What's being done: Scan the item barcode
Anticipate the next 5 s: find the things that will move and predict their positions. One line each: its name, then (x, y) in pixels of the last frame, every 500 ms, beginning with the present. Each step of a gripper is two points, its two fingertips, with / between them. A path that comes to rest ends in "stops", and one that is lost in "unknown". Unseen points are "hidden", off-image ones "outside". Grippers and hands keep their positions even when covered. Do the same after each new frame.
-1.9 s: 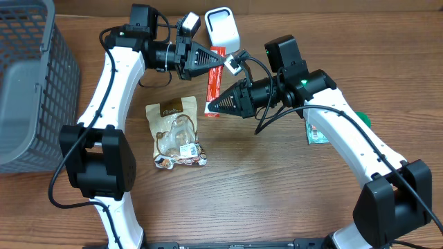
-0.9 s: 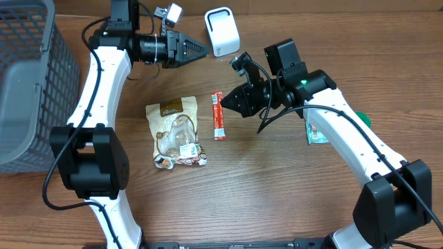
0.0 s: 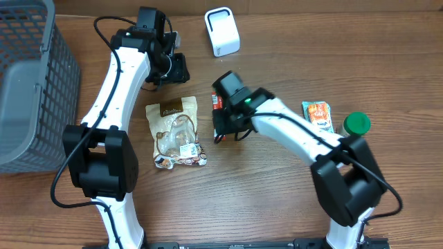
red stick packet: (218, 116) (218, 116) (218, 116) (219, 110) (213, 85) (202, 88) (203, 84) (202, 79) (200, 79) (203, 78) (210, 74)
robot's left gripper: (174, 75)/(186, 74) (169, 75)/(181, 74) (169, 75)/(181, 74) (169, 77)/(188, 76) (201, 68)/(211, 65) (210, 64)/(212, 64) (212, 62)/(212, 62) (210, 56)/(210, 56) stops
robot's right gripper: (218, 126)/(227, 124) (219, 127)/(228, 126) (220, 128)/(225, 128) (227, 124)/(227, 124) (212, 104)/(212, 104) (207, 106)/(207, 106) (210, 101)/(217, 99) (208, 108)/(211, 104) (201, 110)/(202, 107) (201, 104)/(203, 101) (203, 99)/(203, 99)

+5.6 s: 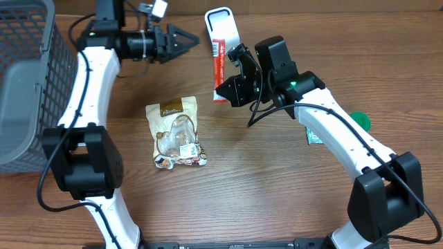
red stick packet: (219, 71) (238, 21) (242, 3) (241, 13) (243, 25) (242, 28) (241, 31) (239, 34) (250, 56) (267, 89) (282, 116)
robot's left gripper: (185, 44)/(194, 39) (141, 51)/(166, 42) (129, 53)/(157, 43) stops
robot's right gripper: (220, 90)/(220, 90) (248, 50)/(248, 50) (266, 18)/(266, 18) (262, 23)/(262, 23) (262, 31)/(262, 31) (259, 29)/(259, 29) (257, 39)/(257, 39) (256, 37)/(256, 37) (245, 38)/(245, 38) (264, 77)/(264, 77) (282, 129)/(282, 129)

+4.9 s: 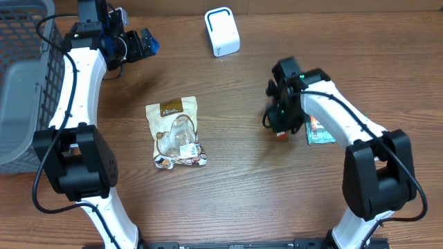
beige snack pouch: (176, 133) (176, 133) (176, 133) (182, 133) (195, 133) (204, 134) (196, 136) (195, 136) (195, 136) (200, 138) (207, 134)
robot's right gripper: (279, 125)/(279, 125) (274, 125)/(292, 123) (200, 120)/(217, 116) (177, 129)/(198, 120) (223, 133)/(247, 132) (241, 138)/(259, 142) (203, 187)/(221, 185) (186, 135)/(211, 122) (202, 120)/(226, 107) (213, 136)/(233, 126) (224, 137)/(228, 135)

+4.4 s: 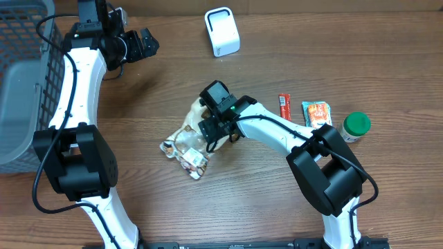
beige snack pouch: (197, 137) (208, 137) (207, 122) (215, 117) (233, 115) (232, 102) (233, 100) (244, 62) (239, 26) hidden (239, 3)
robot's right gripper: (208, 132)/(228, 121) (224, 137)/(227, 136) (226, 120)/(230, 118) (235, 118)/(241, 116) (256, 123)/(262, 122) (255, 111)/(261, 110) (254, 108)/(260, 107) (266, 75)/(272, 75) (262, 31)/(268, 29) outside (249, 0)/outside

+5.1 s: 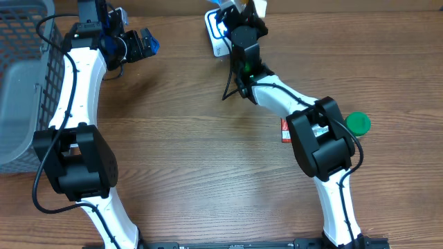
beige snack pouch: (239, 3) (218, 15) (215, 29) (225, 24) (251, 121) (243, 140) stops
robot's right gripper: (247, 6)/(251, 4) (222, 21)/(226, 19) (216, 40)/(219, 37) (234, 32)/(238, 29) (261, 115)/(266, 113) (263, 120)/(295, 115) (263, 120)/(294, 115) (263, 120)/(294, 115) (272, 106)/(307, 99) (309, 107)/(355, 97) (359, 149)/(418, 139)

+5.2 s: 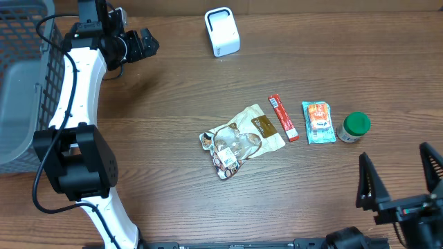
robot's left gripper: (128, 53)/(156, 44) (128, 53)/(156, 44) (128, 53)/(156, 44) (128, 53)/(156, 44) (128, 53)/(156, 44) (128, 53)/(156, 44) (128, 53)/(156, 44) (129, 23)/(163, 18) (74, 11)/(129, 17) (87, 82)/(138, 86) (109, 137)/(152, 139)
robot's right gripper: (360, 163)/(418, 152) (344, 152)/(398, 138) (321, 145)/(364, 132) (309, 141)/(345, 133) (303, 145)/(338, 139) stops

